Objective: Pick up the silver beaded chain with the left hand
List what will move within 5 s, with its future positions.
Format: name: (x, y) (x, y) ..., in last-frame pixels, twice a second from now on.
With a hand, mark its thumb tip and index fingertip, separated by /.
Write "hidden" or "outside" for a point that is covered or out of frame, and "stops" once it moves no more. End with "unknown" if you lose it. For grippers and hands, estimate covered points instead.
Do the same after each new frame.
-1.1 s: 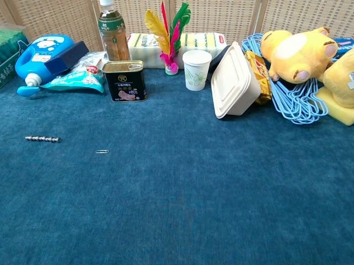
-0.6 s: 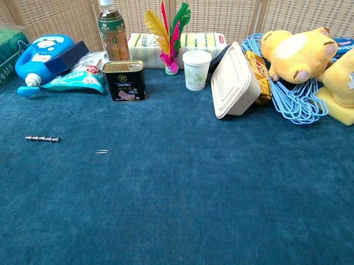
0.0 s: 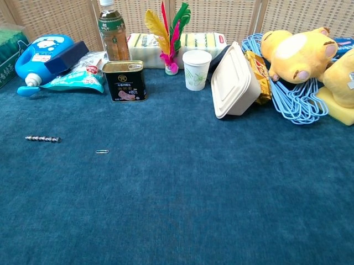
left robot hand: outside (0, 119)/(12, 103) (12, 136)/(25, 121) (23, 136)/(34, 124) (25, 137)/(31, 129) (22, 139)/(28, 130) (25, 140)/(30, 132) (29, 140)/(34, 133) (31, 141)/(34, 135) (32, 140)/(35, 134) (30, 137)/(33, 132)

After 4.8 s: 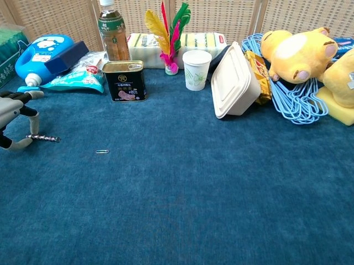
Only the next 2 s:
silver beaded chain: (43, 137) (41, 133) (39, 123) (42, 108) (46, 104)
left robot hand: (32, 140)/(35, 134) (28, 133)/(31, 128) (26, 120)/(30, 116) (29, 103)/(33, 98) (32, 98)/(37, 92)

